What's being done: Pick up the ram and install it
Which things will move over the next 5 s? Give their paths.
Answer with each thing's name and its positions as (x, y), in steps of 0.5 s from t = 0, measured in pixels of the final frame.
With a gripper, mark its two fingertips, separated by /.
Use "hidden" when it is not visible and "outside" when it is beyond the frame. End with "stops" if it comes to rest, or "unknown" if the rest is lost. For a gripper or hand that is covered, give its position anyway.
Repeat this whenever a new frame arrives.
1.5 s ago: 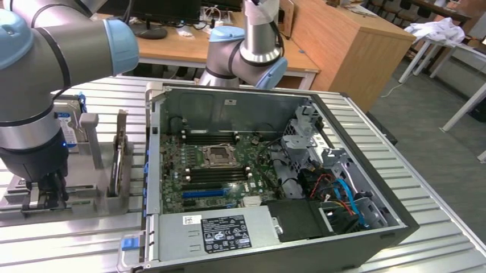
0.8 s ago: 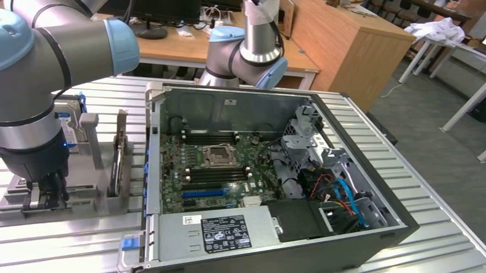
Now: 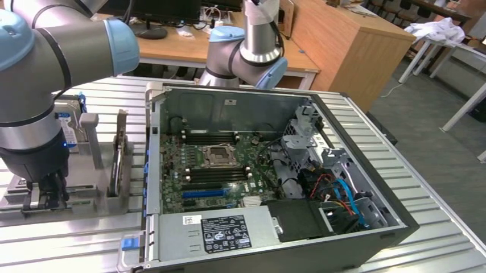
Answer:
green RAM stick: (47, 208) (47, 208) (47, 208) (47, 208) (47, 208) (47, 208) (47, 207) (47, 207) (45, 205) (43, 203) (40, 198)
gripper: (62, 201)/(60, 207) (62, 201)/(60, 207) (62, 201)/(60, 207) (61, 203)/(61, 205) (61, 203)/(61, 205) (61, 204)/(61, 205) (61, 204)/(61, 205) (61, 203)/(61, 204) (60, 201)/(60, 202) (59, 197)/(58, 198) (57, 193)/(57, 194)

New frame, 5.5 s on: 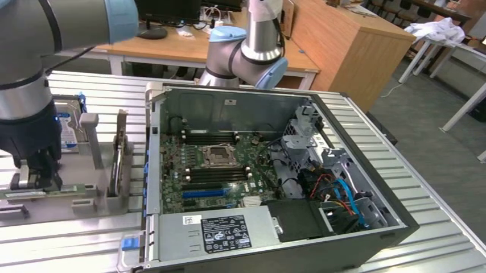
green RAM stick: (38, 193) (35, 186) (33, 179) (31, 173) (29, 167) (27, 160) (25, 154) (22, 148) (19, 142) (17, 136) (16, 132)
gripper: (55, 187)/(54, 188) (52, 181)/(52, 182) (50, 175)/(49, 176) (47, 169)/(47, 170) (45, 162)/(44, 163) (42, 156)/(42, 157) (39, 150)/(39, 150) (37, 143)/(36, 144) (34, 136)/(34, 137) (31, 129)/(31, 130) (29, 124)/(29, 125)

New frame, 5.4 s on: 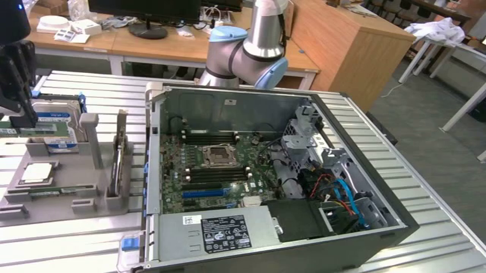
green RAM stick: (15, 130) (17, 129) (20, 129) (26, 129) (31, 129) (36, 129) (42, 129) (49, 129) (57, 129) (66, 130) (74, 130)
gripper: (29, 123)/(28, 124) (29, 123)/(28, 124) (34, 123)/(34, 124) (41, 123)/(41, 124) (46, 123)/(45, 124) (50, 123)/(50, 124) (58, 123)/(57, 124) (65, 124)/(65, 124) (76, 124)/(75, 125) (86, 124)/(86, 125) (96, 124)/(95, 125)

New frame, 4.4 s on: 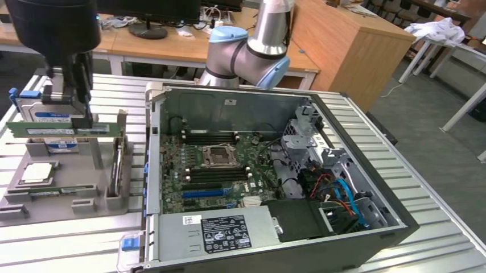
green RAM stick: (64, 130) (73, 130) (81, 130) (91, 130) (101, 130) (109, 130) (117, 130) (125, 130) (133, 130) (142, 130) (151, 130)
gripper: (84, 124)/(84, 125) (94, 124)/(93, 125) (102, 125)/(102, 125) (111, 125)/(111, 126) (120, 125)/(120, 126) (127, 125)/(127, 126) (135, 125)/(135, 126) (144, 125)/(144, 126) (151, 126)/(151, 126) (159, 126)/(159, 126) (168, 126)/(168, 127)

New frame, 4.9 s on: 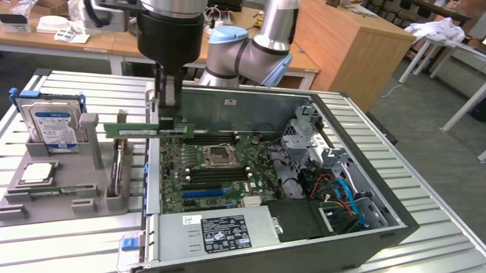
green RAM stick: (149, 130) (158, 130) (166, 131) (174, 131) (180, 131) (186, 131) (191, 132) (196, 132) (202, 132) (207, 132) (212, 132)
gripper: (166, 126)/(166, 127) (175, 126)/(175, 127) (183, 126)/(183, 127) (190, 126)/(190, 127) (196, 127)/(196, 127) (201, 127)/(202, 127) (206, 127)/(207, 128) (211, 127)/(212, 128) (217, 127)/(217, 128) (223, 128)/(223, 128) (228, 128)/(228, 129)

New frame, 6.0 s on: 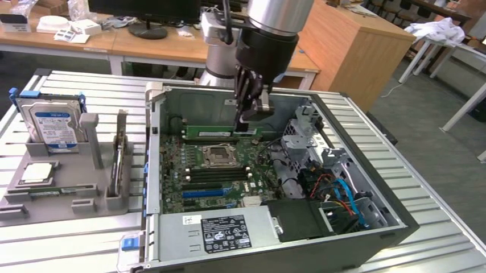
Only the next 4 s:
green RAM stick: (223, 132) (225, 131) (227, 131) (228, 130) (228, 128) (228, 126) (227, 123) stops
gripper: (239, 128)/(239, 129) (243, 129)/(243, 129) (244, 129)/(244, 129) (243, 127)/(243, 127) (242, 124)/(242, 125) (241, 122)/(241, 123) (240, 119)/(240, 120) stops

